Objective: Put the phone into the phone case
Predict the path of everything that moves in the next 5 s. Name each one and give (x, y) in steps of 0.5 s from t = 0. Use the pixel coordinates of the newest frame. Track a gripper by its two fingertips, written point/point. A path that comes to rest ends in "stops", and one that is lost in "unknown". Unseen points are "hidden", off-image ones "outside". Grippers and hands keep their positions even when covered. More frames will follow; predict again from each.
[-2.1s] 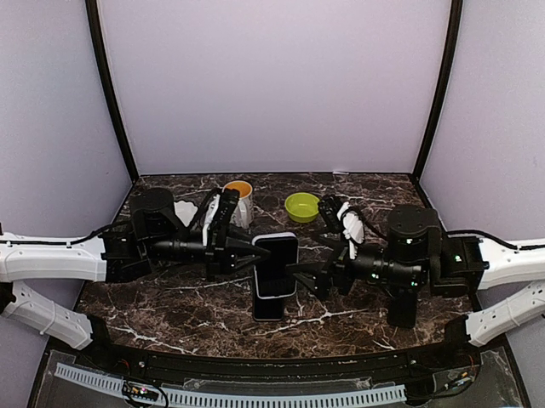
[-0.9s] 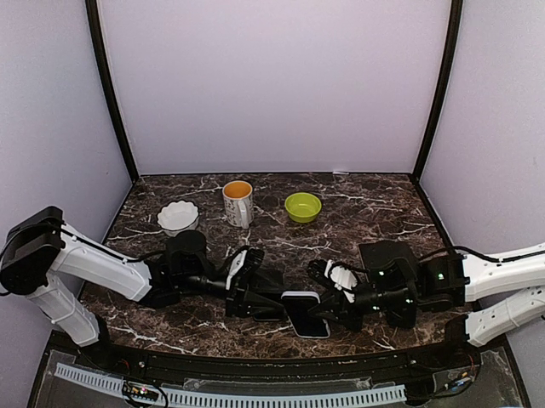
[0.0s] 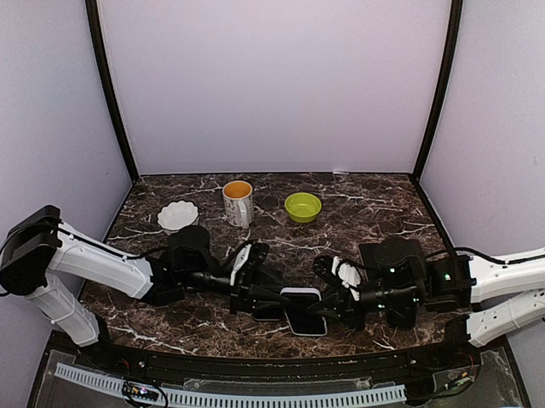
phone in lavender case: (304, 311) (299, 288) (298, 282) (290, 268) (278, 246) (277, 231) (281, 247) (279, 256) (276, 254) (277, 260) (275, 249)
left gripper: (290, 301)/(290, 293) (290, 289)/(286, 277) (292, 286)/(286, 274) (287, 272)/(281, 278) (280, 254)/(275, 261) (270, 244)/(262, 240) (273, 259)/(266, 247) (274, 264)/(269, 252) (272, 261)/(267, 250) (274, 265)/(268, 254) (267, 252)/(260, 242)
right gripper: (307, 309)/(313, 300) (308, 287)/(316, 274) (308, 283)/(312, 252) (331, 276)/(337, 229) (332, 283)/(337, 234) (328, 280)/(329, 228) (313, 258)/(309, 203) (292, 259)/(287, 209) (281, 252)/(278, 225) (273, 257)/(275, 239) (291, 267)/(292, 218)

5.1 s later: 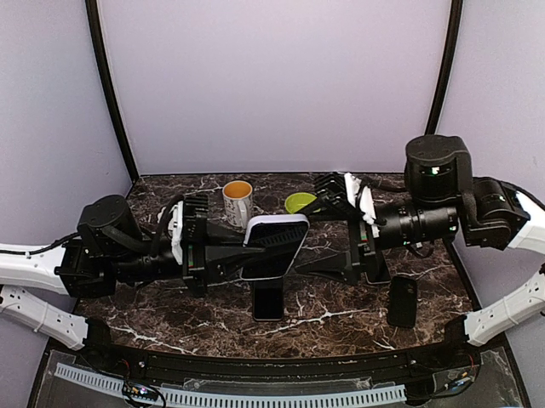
phone in lavender case: (274, 247) (275, 245) (271, 242) (297, 217) (301, 269) (304, 289) stops
left gripper: (266, 250)/(259, 240) (266, 248)/(259, 238) (263, 246)/(256, 235) (274, 217)/(247, 191) (237, 213)/(230, 202) (225, 213)/(223, 206) stops
right gripper: (294, 269)/(295, 214) (287, 239)/(295, 223) (274, 256)/(288, 239) (297, 224)/(303, 217) (305, 272)/(310, 263) (309, 290)/(314, 282) (305, 284)/(311, 274) (303, 289)/(309, 279) (305, 295)/(310, 286) (370, 272)/(388, 273) (387, 292)/(403, 292)

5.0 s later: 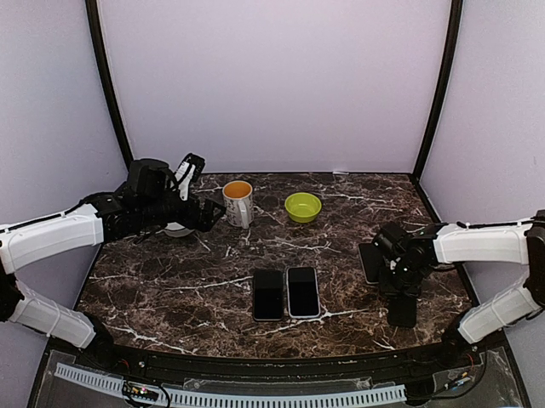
black phone case: (402, 302) (403, 269) (356, 286) (342, 290) stops
silver-edged phone: (374, 263) (374, 263) (374, 263) (374, 263) (374, 263) (374, 263) (375, 263) (369, 263) (332, 240) (268, 234) (255, 232)
left gripper: (227, 212)/(225, 207) (227, 212)/(225, 207) (227, 212)/(225, 207) (227, 212)/(225, 207) (227, 212)/(225, 207) (227, 212)/(225, 207) (227, 212)/(225, 207) (227, 212)/(225, 207) (236, 221)/(232, 213) (251, 239)/(245, 224) (247, 240)/(243, 226)
right gripper: (388, 294)/(404, 294) (392, 260)/(405, 263) (343, 281)/(358, 282) (328, 287)/(344, 288) (324, 272)/(356, 272) (359, 239)/(395, 246) (363, 263)/(394, 264) (359, 268)/(385, 266) (329, 255)/(348, 247) (276, 252)/(285, 239) (265, 253)/(274, 238)

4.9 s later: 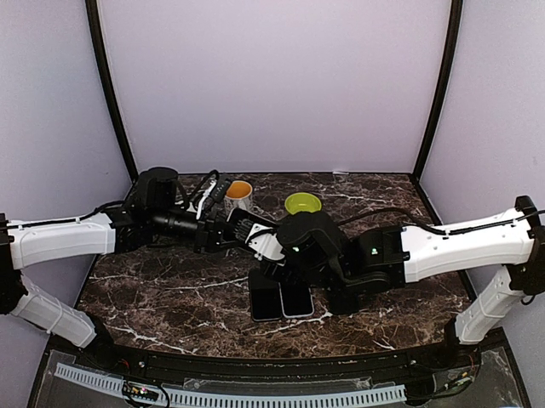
silver-edged phone: (255, 232) (255, 235) (259, 236) (264, 243) (269, 250) (268, 250) (257, 218) (240, 183) (240, 183) (273, 200) (344, 263)
left gripper: (247, 241)/(243, 225) (249, 240)/(244, 229) (245, 241)/(241, 228) (244, 251)/(242, 231) (243, 262)/(244, 233) (255, 267)/(248, 250) (247, 238)/(240, 230) (233, 210)/(227, 205) (234, 210)/(226, 204) (262, 228)/(234, 204) (253, 224)/(236, 219)
right gripper: (265, 252)/(274, 238) (265, 263)/(274, 241) (274, 242)/(288, 236) (277, 248)/(288, 239) (280, 254)/(288, 242) (278, 252)/(285, 239) (271, 211)/(279, 207) (225, 175)/(237, 189) (218, 178)/(234, 188) (252, 198)/(269, 205) (331, 264)/(357, 263)

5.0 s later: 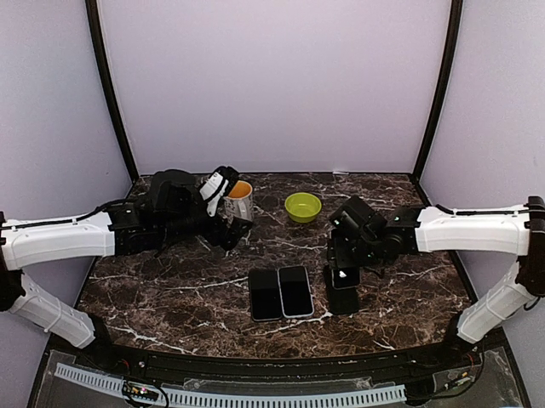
black phone case: (341, 289) (342, 289) (342, 289) (342, 289) (344, 288) (347, 288) (347, 288) (347, 288) (347, 288) (347, 288) (318, 261)
silver-edged phone: (344, 262) (343, 282) (342, 287) (342, 287) (344, 287) (347, 287) (347, 287) (347, 287) (347, 287) (347, 287) (318, 260)
left gripper: (253, 224)/(236, 219) (249, 227)/(232, 222) (248, 228)/(232, 223) (248, 228)/(232, 223) (248, 228)/(232, 223) (248, 228)/(232, 223) (249, 229)/(232, 223) (249, 229)/(232, 223) (249, 229)/(233, 223) (250, 229)/(233, 224) (250, 228)/(227, 210)
right gripper: (331, 263)/(357, 262) (328, 281)/(356, 281) (327, 285)/(356, 285) (326, 289)/(357, 288) (327, 292)/(360, 290) (322, 302)/(356, 296) (327, 308)/(357, 303) (327, 303)/(360, 297) (332, 296)/(367, 294) (335, 298)/(367, 297) (307, 274)/(334, 269)

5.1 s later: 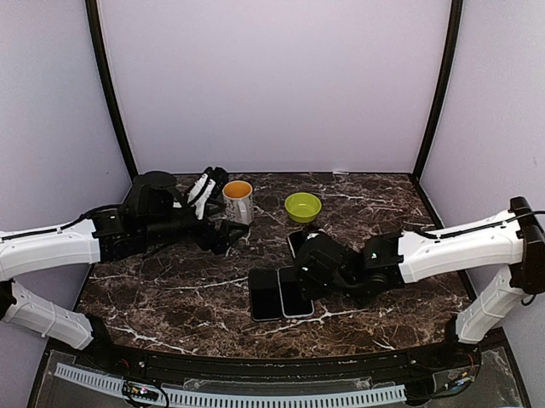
black phone case: (310, 254) (244, 209) (236, 210) (238, 234) (249, 273) (253, 287) (260, 272) (261, 259) (254, 251) (254, 243) (298, 234)
silver-edged phone: (310, 253) (244, 209) (236, 210) (238, 234) (249, 273) (253, 287) (260, 272) (261, 259) (254, 251) (254, 243) (298, 234)
left gripper: (250, 228)/(226, 207) (229, 214)/(216, 193) (223, 202)/(216, 198) (229, 224)/(221, 215) (243, 267)/(237, 254) (245, 280)/(240, 265) (247, 278)/(243, 266) (246, 273)/(242, 263) (240, 268)/(236, 258) (237, 262)/(232, 252) (243, 251)/(240, 232)
right gripper: (300, 268)/(325, 262) (236, 247)/(260, 234) (227, 252)/(254, 234) (237, 249)/(258, 228) (245, 277)/(256, 258) (246, 281)/(255, 267) (256, 267)/(265, 243) (259, 255)/(268, 228) (252, 247)/(263, 229) (253, 238)/(263, 228) (296, 225)/(303, 218)

